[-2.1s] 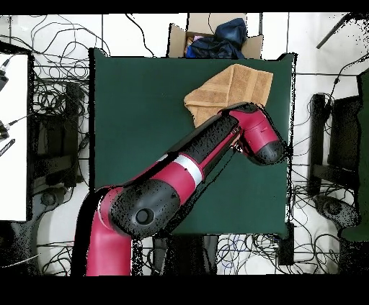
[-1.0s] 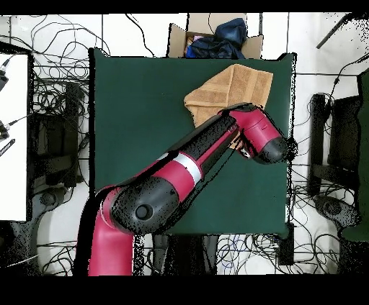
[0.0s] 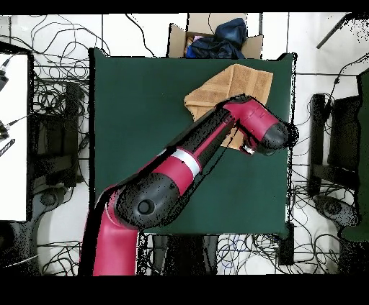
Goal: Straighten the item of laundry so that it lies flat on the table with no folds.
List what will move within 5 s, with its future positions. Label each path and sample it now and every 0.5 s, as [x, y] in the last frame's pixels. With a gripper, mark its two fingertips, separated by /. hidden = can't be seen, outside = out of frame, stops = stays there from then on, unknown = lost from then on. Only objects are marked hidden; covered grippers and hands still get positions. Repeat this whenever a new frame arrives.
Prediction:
tan towel: [230, 108] [230, 108] [230, 108] [230, 108] [231, 109] [233, 122] [235, 136] stops
gripper: [245, 142]/[245, 142] [245, 142]/[245, 142] [245, 142]/[245, 142] [245, 143]/[245, 143] [244, 146]/[244, 146] [240, 160]/[240, 160] [239, 176]/[239, 176] [242, 198]/[242, 198] [246, 218]/[246, 218] [243, 208]/[243, 208] [240, 185]/[240, 185]

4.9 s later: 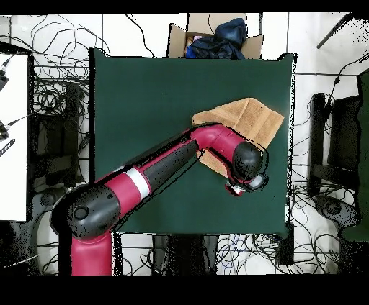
gripper: [240, 188]/[240, 188] [242, 174]/[242, 174] [238, 164]/[238, 164] [236, 158]/[236, 158] [236, 158]/[236, 158] [236, 158]/[236, 158] [236, 158]/[236, 158] [236, 158]/[236, 158] [236, 158]/[236, 158] [236, 158]/[236, 158] [233, 160]/[233, 160]

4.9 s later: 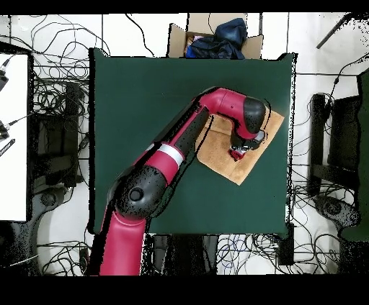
gripper: [234, 159]/[234, 159] [229, 166]/[229, 166] [225, 176]/[225, 176] [224, 187]/[224, 187] [226, 184]/[226, 184] [237, 172]/[237, 172] [240, 163]/[240, 163] [240, 161]/[240, 161] [238, 163]/[238, 163] [229, 170]/[229, 170] [221, 172]/[221, 172]

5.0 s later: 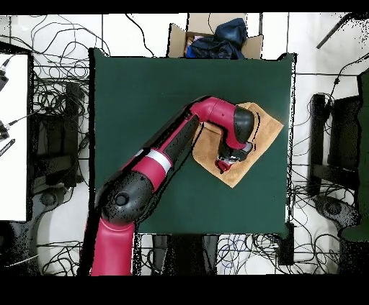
gripper: [221, 172]/[221, 172] [223, 158]/[223, 158] [229, 143]/[229, 143] [228, 144]/[228, 144] [220, 156]/[220, 156] [220, 158]/[220, 158] [219, 159]/[219, 159] [210, 165]/[210, 165] [205, 176]/[205, 176] [209, 185]/[209, 185] [214, 173]/[214, 173]

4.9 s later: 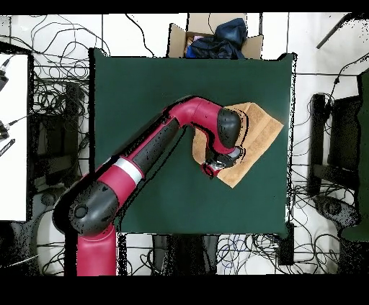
gripper: [213, 176]/[213, 176] [221, 161]/[221, 161] [231, 148]/[231, 148] [233, 139]/[233, 139] [229, 143]/[229, 143] [230, 143]/[230, 143] [229, 144]/[229, 144] [227, 148]/[227, 148] [224, 152]/[224, 152] [220, 163]/[220, 163] [222, 170]/[222, 170]

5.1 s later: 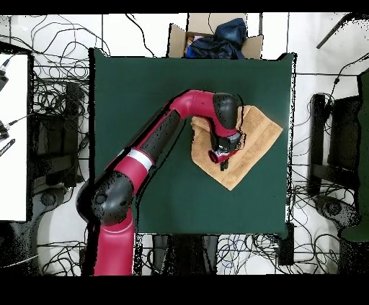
gripper: [223, 169]/[223, 169] [225, 160]/[225, 160] [229, 159]/[229, 159] [236, 151]/[236, 151] [238, 143]/[238, 143] [231, 157]/[231, 157] [225, 166]/[225, 166] [222, 161]/[222, 161] [223, 146]/[223, 146] [227, 133]/[227, 133] [231, 115]/[231, 115]

